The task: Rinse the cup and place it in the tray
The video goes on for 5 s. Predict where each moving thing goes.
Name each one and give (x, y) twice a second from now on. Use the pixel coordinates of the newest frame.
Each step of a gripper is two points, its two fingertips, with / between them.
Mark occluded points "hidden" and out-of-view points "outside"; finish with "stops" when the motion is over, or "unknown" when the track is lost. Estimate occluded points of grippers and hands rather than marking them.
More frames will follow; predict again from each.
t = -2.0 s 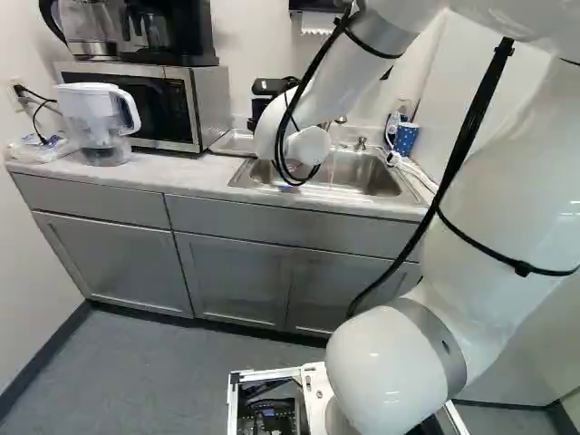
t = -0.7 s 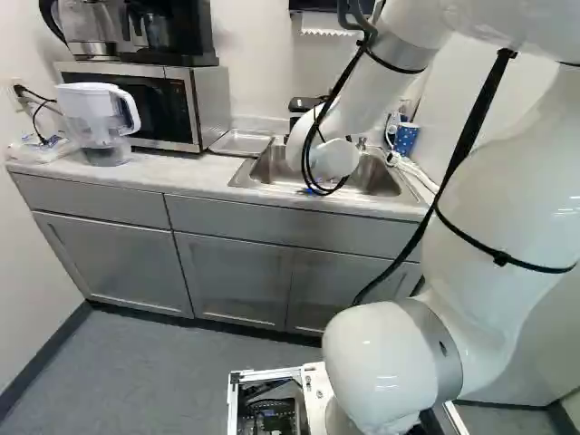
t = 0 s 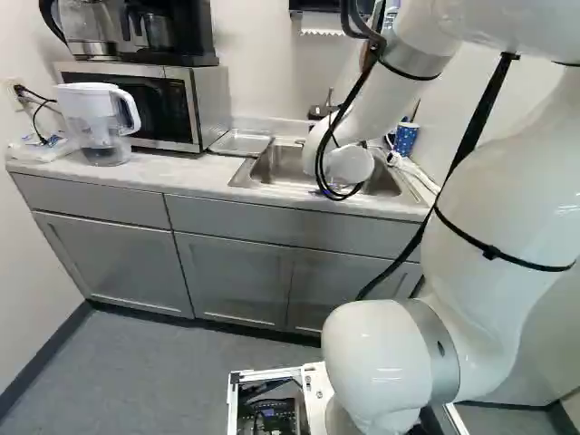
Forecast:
robot gripper: (304, 150)/(328, 151) (315, 151)/(339, 153) (320, 151)/(345, 153) stops

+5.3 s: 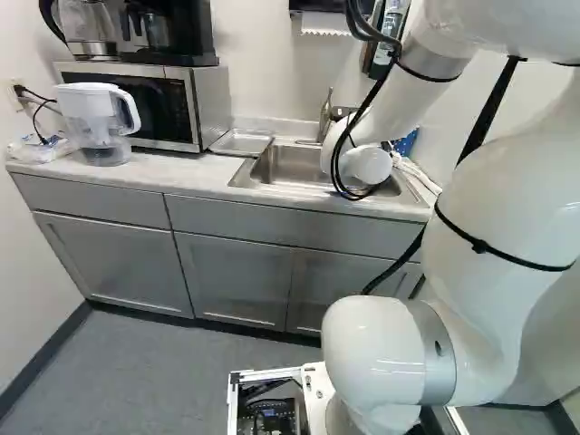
robot gripper: (322, 151)/(346, 153) (322, 151)/(346, 153) (322, 151)/(346, 153) (322, 151)/(346, 153) (322, 151)/(346, 153) (321, 151)/(345, 153) (313, 150)/(338, 152) (303, 147)/(327, 149) (291, 140)/(316, 142) (279, 132)/(303, 134) (269, 127)/(293, 128)

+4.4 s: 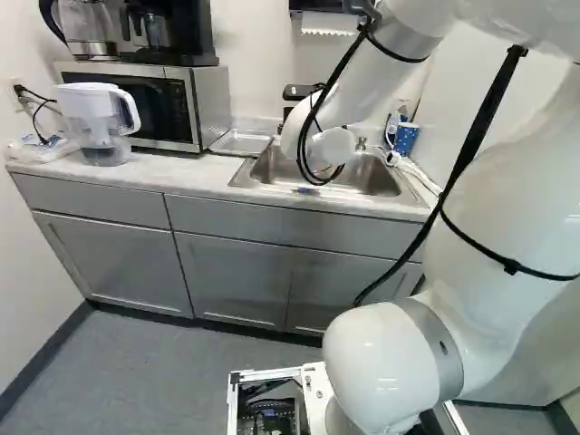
robot gripper: (281, 133)/(305, 135) (271, 128)/(295, 129) (263, 123)/(286, 126) (263, 119)/(284, 128) (266, 116)/(283, 131) (267, 113)/(280, 132) (269, 112)/(277, 133) (271, 111)/(274, 134) (274, 111)/(272, 134) stops

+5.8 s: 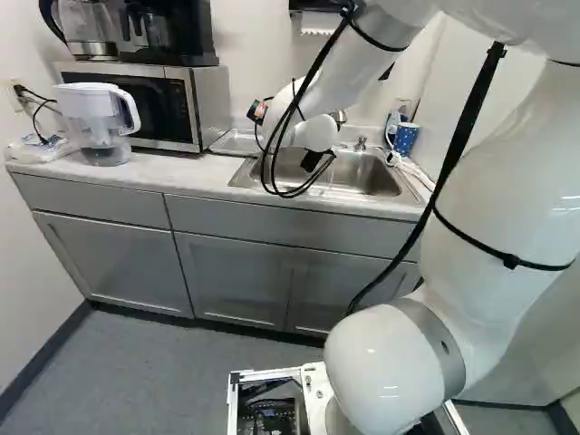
robot gripper: (279, 112)/(267, 132) (277, 111)/(269, 133) (275, 111)/(271, 134) (272, 111)/(274, 134) (269, 112)/(277, 133) (268, 113)/(280, 132) (266, 115)/(282, 132) (264, 118)/(284, 130) (261, 119)/(283, 127) (259, 120)/(281, 125) (257, 120)/(279, 123)

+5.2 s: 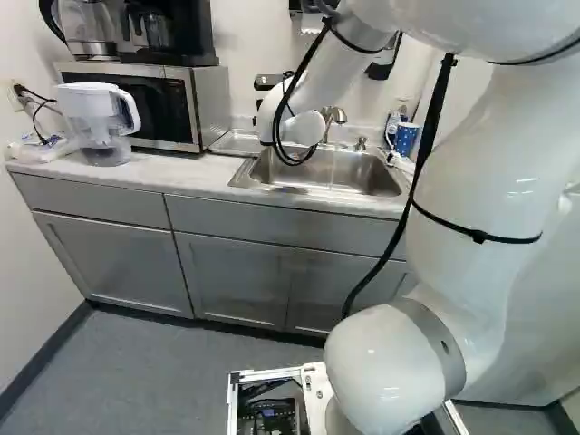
dark blue cup: (266, 123) (257, 121) (250, 122) (246, 127) stops
robot gripper: (256, 121)/(278, 122) (246, 118)/(268, 120) (239, 119)/(261, 121) (235, 125)/(257, 127) (233, 127)/(257, 129) (232, 124)/(260, 126) (231, 118)/(264, 121) (230, 112)/(268, 115) (233, 106)/(272, 108) (243, 98)/(281, 100) (256, 88)/(295, 91)

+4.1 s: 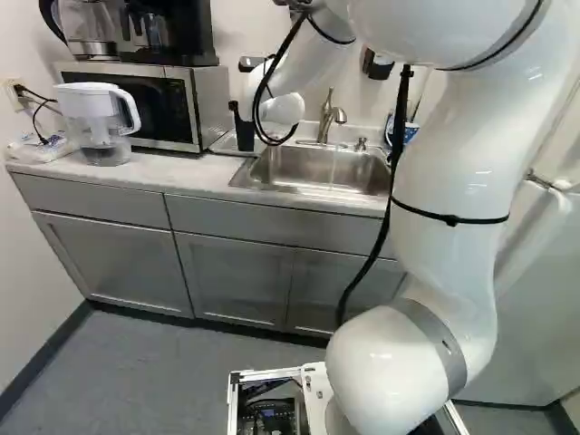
robot gripper: (234, 104)/(273, 107) (245, 96)/(284, 99) (258, 86)/(298, 89) (272, 76)/(312, 79) (280, 75)/(319, 78) (288, 74)/(325, 77) (293, 78)/(328, 81) (294, 83)/(329, 86) (296, 89)/(331, 92) (299, 91)/(333, 94) (303, 93)/(337, 96)

